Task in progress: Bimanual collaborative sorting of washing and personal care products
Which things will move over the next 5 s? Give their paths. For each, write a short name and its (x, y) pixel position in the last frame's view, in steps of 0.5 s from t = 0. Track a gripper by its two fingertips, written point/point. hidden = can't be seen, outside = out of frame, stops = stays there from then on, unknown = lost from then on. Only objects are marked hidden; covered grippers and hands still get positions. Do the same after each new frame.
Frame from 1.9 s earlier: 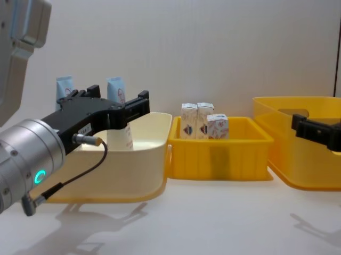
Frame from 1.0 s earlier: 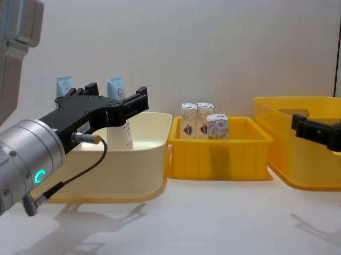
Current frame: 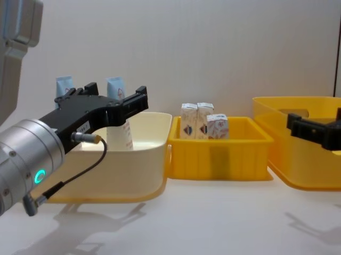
white box with red floral pattern: (218, 142) (218, 142) (218, 142) (218, 142) (218, 142) (218, 142) (218, 142) (218, 142) (216, 142) (216, 138) (217, 101)
right gripper: (290, 121)/(340, 115) (263, 120)/(312, 112) (244, 119)/(290, 111) (221, 114)/(262, 108) (203, 115)/(239, 109) (195, 120)/(230, 114) (196, 124)/(231, 117) (198, 126)/(232, 120) (201, 126)/(228, 121) (204, 122)/(227, 117) (205, 85)/(229, 83)

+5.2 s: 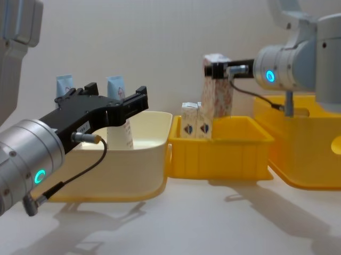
white box with red floral pattern: (218, 86) (247, 29) (294, 19) (310, 48) (317, 92) (328, 136) (335, 143) stops
left gripper: (92, 89)/(142, 93) (92, 89)/(142, 93) (92, 89)/(142, 93) (92, 89)/(142, 93) (92, 89)/(142, 93) (92, 89)/(142, 93) (92, 89)/(142, 93) (92, 89)/(142, 93) (92, 89)/(142, 93) (92, 89)/(141, 93) (87, 94)/(133, 96)
right gripper: (206, 71)/(229, 69) (238, 11)/(259, 12) (283, 3)/(304, 3) (298, 31)/(321, 30) (305, 66)/(329, 64) (317, 77)/(340, 74) (317, 76)/(340, 73) (320, 61)/(340, 59) (323, 31)/(340, 31) outside outside

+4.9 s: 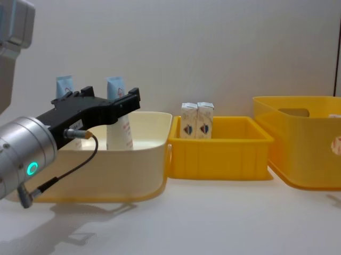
blue and white tube: (119, 129) (119, 129) (119, 129) (120, 129) (121, 128) (125, 128) (128, 128) (128, 127) (128, 127) (128, 127) (129, 102)
left gripper: (89, 92)/(135, 94) (80, 102)/(123, 104) (92, 101)/(133, 104) (108, 98)/(149, 105) (115, 98)/(151, 103) (123, 98)/(145, 100) (133, 98)/(138, 99) (133, 98)/(137, 99) (133, 98)/(137, 99) (133, 98)/(137, 99) (132, 72)/(137, 73)

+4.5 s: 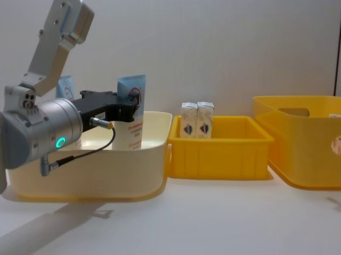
blue and white tube: (128, 127) (129, 102) (129, 77) (132, 50) (137, 24) (140, 13) (143, 13) (148, 15) (148, 16) (162, 11) (176, 6)
left gripper: (133, 98)/(137, 99) (132, 72)/(137, 73) (132, 47)/(136, 48) outside outside outside outside outside outside outside outside
right gripper: outside outside outside outside outside outside (205, 36)/(224, 11) (207, 42)/(225, 16) (223, 23)/(250, 3) (225, 18)/(257, 2) (220, 26)/(253, 13)

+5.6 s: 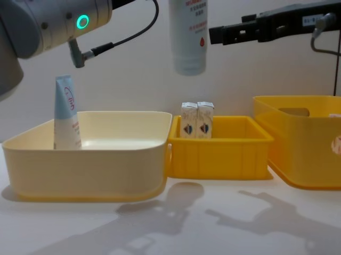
blue and white tube: (188, 6) (192, 7) (196, 8) (198, 9) (198, 11) (197, 12) stops
right gripper: (211, 36)/(244, 23) (201, 41)/(233, 27) (190, 46)/(222, 32) (183, 48)/(215, 33) (179, 47)/(209, 34) (174, 47)/(204, 34) (172, 47)/(199, 35) (174, 45)/(192, 37) stops

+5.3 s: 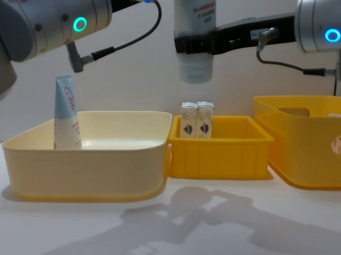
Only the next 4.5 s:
blue and white tube: (195, 12) (197, 12) (239, 11) (286, 7) (336, 2) (318, 7) (313, 13) (325, 32) hidden hidden
right gripper: (176, 45)/(191, 38) (178, 45)/(193, 37) (223, 44)/(237, 37) (271, 38)/(287, 31) (323, 28)/(340, 23) (303, 36)/(323, 31) (299, 41)/(319, 36) (307, 38)/(337, 33) (309, 38)/(340, 31) (310, 37)/(340, 30)

